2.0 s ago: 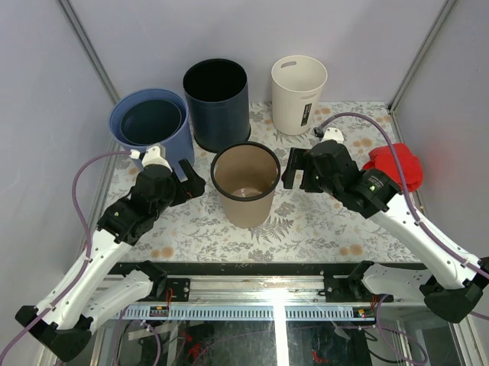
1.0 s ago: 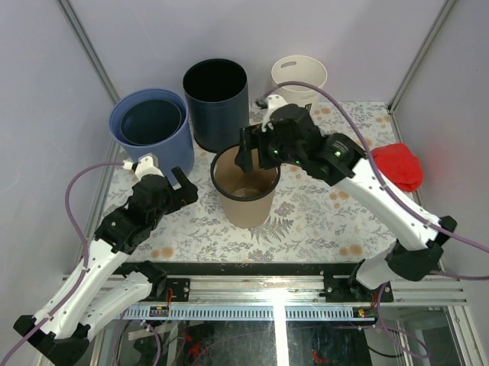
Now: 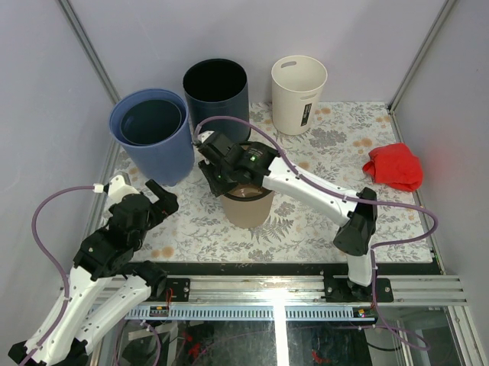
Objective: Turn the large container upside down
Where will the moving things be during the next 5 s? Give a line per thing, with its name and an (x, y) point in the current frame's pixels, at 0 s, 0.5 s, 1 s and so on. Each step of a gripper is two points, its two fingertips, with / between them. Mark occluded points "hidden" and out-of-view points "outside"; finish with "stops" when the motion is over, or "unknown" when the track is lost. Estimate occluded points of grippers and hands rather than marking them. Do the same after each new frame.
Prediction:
tan bin with black rim: (246, 186) (234, 187) (232, 182) (232, 186) (229, 190) (231, 180) (232, 177) (225, 180) (224, 180) (224, 185) (222, 193)
robot's left gripper: (150, 210)/(174, 195) (151, 210)/(176, 195) (153, 209)/(178, 194) (153, 208)/(178, 193) (156, 208)/(180, 194) (156, 208)/(180, 194) (154, 208)/(179, 194) (153, 209)/(177, 194) (151, 209)/(175, 194) (151, 210)/(176, 195) (171, 212)/(194, 202)
robot's right gripper: (213, 191)/(218, 188) (212, 184)/(213, 183) (235, 170)/(236, 170) (243, 170)/(245, 170) (256, 173)/(264, 174) (258, 154)/(266, 154) (263, 146)/(270, 145) (257, 147)/(264, 147) (248, 135)/(257, 134) (261, 139)/(272, 139) (264, 172)/(275, 172)

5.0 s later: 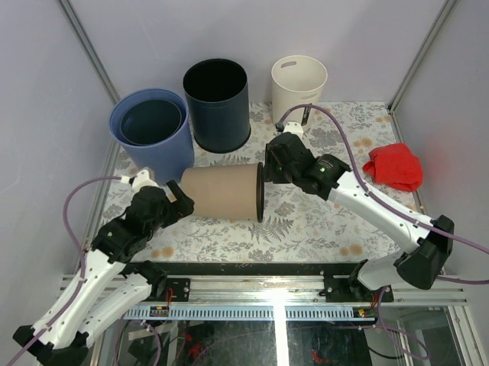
tan bin with black rim: (222, 192) (222, 203) (221, 202) (216, 192) (221, 188) (222, 200) (223, 196) (224, 187) (224, 180) stops
robot's left gripper: (170, 212)/(192, 201) (183, 215)/(204, 207) (185, 216)/(207, 208) (185, 216)/(207, 208) (184, 216)/(206, 208) (187, 216)/(209, 209) (193, 220)/(215, 214) (193, 220)/(216, 214) (193, 219)/(215, 213) (193, 219)/(215, 213) (197, 217)/(220, 212)
robot's right gripper: (264, 172)/(275, 172) (254, 184)/(266, 184) (248, 192)/(259, 192) (242, 174)/(254, 172) (251, 158)/(261, 156) (253, 166)/(264, 165) (255, 165)/(268, 165) (257, 206)/(269, 205) (257, 202)/(270, 201) (274, 189)/(287, 189) (271, 173)/(281, 174)

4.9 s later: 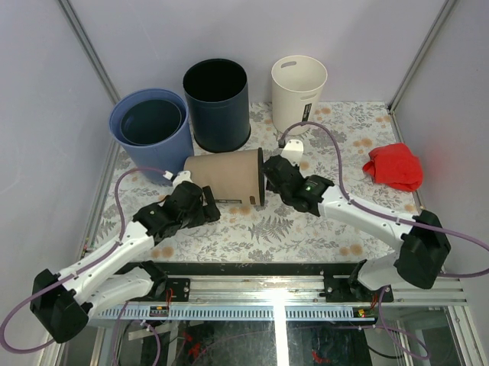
tan bin with black rim: (225, 178) (225, 184) (225, 184) (227, 182) (232, 180) (246, 178) (264, 187) (267, 190) (268, 187) (300, 170) (323, 157)
robot's left gripper: (196, 218)/(219, 212) (200, 213)/(223, 208) (201, 212)/(224, 208) (201, 211)/(225, 207) (201, 206)/(224, 202) (198, 201)/(223, 197) (192, 191)/(217, 186) (190, 195)/(216, 190) (212, 205)/(236, 203) (255, 186)/(278, 187) (279, 175)/(302, 177)
robot's right gripper: (272, 177)/(283, 177) (252, 156)/(263, 157) (255, 162)/(266, 163) (261, 161)/(264, 162) (266, 162)/(269, 163) (292, 173)/(294, 174) (305, 196)/(305, 196) (292, 200)/(297, 202) (307, 196)/(314, 198) (325, 199)/(334, 201) (326, 192)/(337, 195)

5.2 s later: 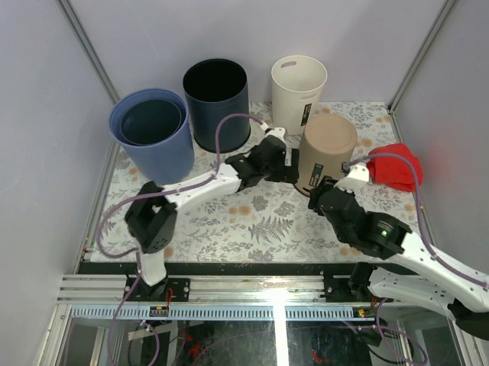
tan bin with black rim: (325, 156) (324, 156) (327, 155) (344, 135) (355, 122) (360, 114) stops
white plastic bin: (296, 95) (296, 95) (296, 95) (296, 95) (296, 95) (296, 95) (296, 95) (296, 95) (297, 96) (294, 104) (272, 129)
robot's left gripper: (270, 169)/(295, 172) (214, 164)/(241, 161) (200, 173)/(228, 170) (199, 175)/(227, 172) (198, 176)/(226, 171) (199, 176)/(226, 172) (198, 177)/(226, 174) (191, 183)/(219, 179) (188, 183)/(216, 178) stops
robot's right gripper: (312, 190)/(324, 192) (285, 190)/(300, 193) (292, 171)/(306, 176) (321, 153)/(334, 160) (337, 127)/(349, 133) (316, 115)/(328, 120) (288, 80)/(301, 80) (275, 83)/(287, 80) (276, 85)/(277, 85) (275, 86)/(275, 86) (270, 99)/(270, 99)

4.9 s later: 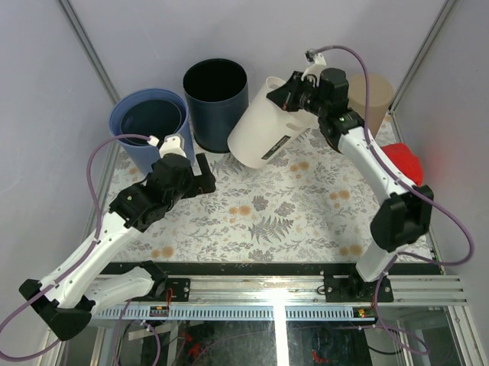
white plastic bin: (273, 124) (264, 164) (258, 184) (257, 191) (259, 195) (260, 197) (260, 197) (261, 198) (254, 194) (240, 187) (232, 181)
robot's left gripper: (185, 182)/(213, 177) (187, 187)/(215, 181) (192, 202)/(217, 194) (207, 200)/(229, 190) (213, 198)/(233, 189) (217, 196)/(234, 189) (220, 193)/(235, 187) (221, 193)/(237, 188) (214, 187)/(231, 183) (203, 180)/(222, 177) (200, 166)/(219, 162)
robot's right gripper: (269, 96)/(269, 96) (274, 134)/(274, 134) (282, 151)/(283, 151) (287, 166)/(290, 167) (287, 173)/(295, 175) (289, 184)/(298, 185) (293, 191)/(300, 191) (289, 194)/(297, 194) (283, 192)/(291, 192) (271, 193)/(278, 194) (261, 190)/(266, 192)

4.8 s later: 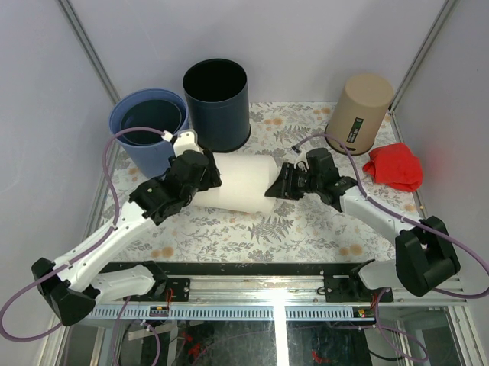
white plastic bin: (233, 183) (230, 178) (236, 171) (247, 162) (258, 145) (267, 146) (270, 146) (274, 139) (287, 125) (298, 115) (300, 112)
robot's left gripper: (200, 175)/(219, 172) (203, 161)/(222, 158) (216, 157)/(235, 154) (228, 162)/(247, 161) (233, 166)/(252, 165) (218, 171)/(244, 169) (227, 164)/(252, 162) (245, 160)/(268, 160) (270, 143)/(292, 144) (280, 138)/(300, 139) (272, 131)/(294, 131)
robot's right gripper: (265, 194)/(271, 195) (258, 191)/(263, 193) (257, 196)/(262, 199) (258, 194)/(264, 197) (256, 190)/(262, 193) (261, 193)/(268, 195) (284, 189)/(292, 191) (307, 194)/(316, 196) (325, 199)/(335, 202) (329, 201)/(339, 204) (324, 196)/(335, 199)

